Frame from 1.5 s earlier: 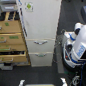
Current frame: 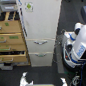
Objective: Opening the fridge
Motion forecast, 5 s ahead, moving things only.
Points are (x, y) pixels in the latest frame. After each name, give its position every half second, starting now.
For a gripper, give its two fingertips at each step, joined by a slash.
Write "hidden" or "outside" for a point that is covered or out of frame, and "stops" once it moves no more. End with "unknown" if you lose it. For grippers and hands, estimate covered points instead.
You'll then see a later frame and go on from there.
robot's right gripper: (28, 73)/(33, 79) (31, 63)/(36, 68) (30, 55)/(36, 57) (28, 46)/(34, 47) (26, 37)/(33, 38) (25, 31)/(32, 32) (22, 28)/(29, 29) (20, 25)/(26, 27) (19, 22)/(25, 23) (22, 22)/(26, 23) (23, 26)/(26, 26)

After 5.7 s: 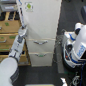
white fridge door: (40, 18) (39, 18) (39, 19) (39, 22) (40, 24) (42, 26) (46, 30) (54, 31) (65, 32) (72, 29) (74, 27)
robot's right gripper: (23, 26)/(25, 26) (23, 26)/(25, 26) (23, 28)/(25, 28) (23, 37)/(25, 38) (14, 61)/(15, 63) (14, 64)/(15, 69) (26, 55)/(29, 60) (38, 53)/(42, 60) (55, 53)/(60, 62) (82, 57)/outside (65, 57)/(70, 67)

